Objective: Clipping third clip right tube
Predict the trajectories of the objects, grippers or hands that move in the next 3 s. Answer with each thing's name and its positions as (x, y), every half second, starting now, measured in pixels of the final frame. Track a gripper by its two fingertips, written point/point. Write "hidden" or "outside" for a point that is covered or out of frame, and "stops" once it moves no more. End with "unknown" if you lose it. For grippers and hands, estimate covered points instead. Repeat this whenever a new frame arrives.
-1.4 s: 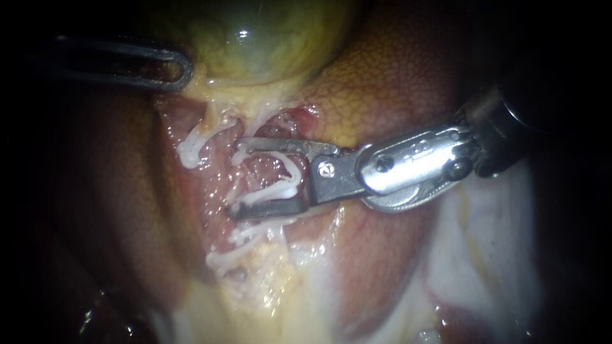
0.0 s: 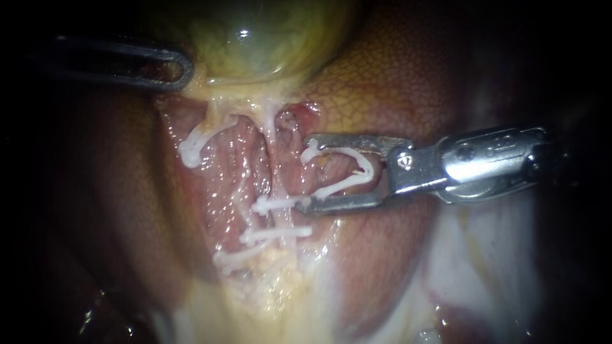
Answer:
white surgical clip: (340, 173) (310, 175) (281, 174) (266, 165) (263, 155) (270, 146) (274, 136)
right gripper: (307, 140)/(297, 206) (275, 146)/(268, 205) (245, 152)/(242, 203) (227, 144)/(230, 196) (221, 131)/(226, 183) (227, 127)/(229, 168) (230, 125)/(229, 146)

